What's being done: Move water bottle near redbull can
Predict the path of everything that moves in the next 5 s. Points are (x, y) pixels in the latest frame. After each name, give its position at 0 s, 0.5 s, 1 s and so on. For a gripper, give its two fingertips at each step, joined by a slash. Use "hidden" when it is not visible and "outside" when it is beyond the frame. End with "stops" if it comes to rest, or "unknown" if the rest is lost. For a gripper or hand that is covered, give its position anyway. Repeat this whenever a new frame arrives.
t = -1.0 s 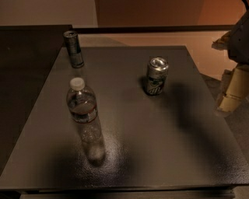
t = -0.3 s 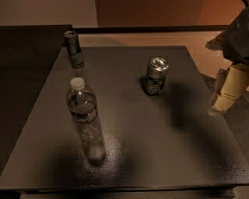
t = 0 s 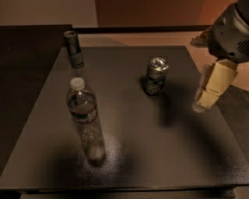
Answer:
clear plastic water bottle: (84, 110) (84, 110) (84, 110) (84, 110) (84, 110) (84, 110) (84, 111) (89, 95) (95, 77) (95, 63) (91, 51)
robot gripper: (198, 109)/(192, 43) (169, 106)/(163, 40) (140, 113)/(131, 46) (115, 122)/(104, 53) (98, 134)/(84, 65) (87, 133)/(78, 78) (80, 118)/(79, 83) (84, 100)/(86, 66) (88, 78)/(92, 49) (87, 62)/(91, 36) (83, 47)/(88, 25)

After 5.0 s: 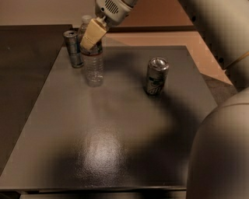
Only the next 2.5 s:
clear plastic water bottle: (91, 51) (86, 46) (83, 47) (82, 49) (82, 51) (81, 52)
robot gripper: (83, 47)/(88, 25) (77, 42)/(82, 22) (74, 44)/(79, 25) (73, 49)/(78, 29) (72, 51)/(78, 32) (71, 53)/(77, 34)

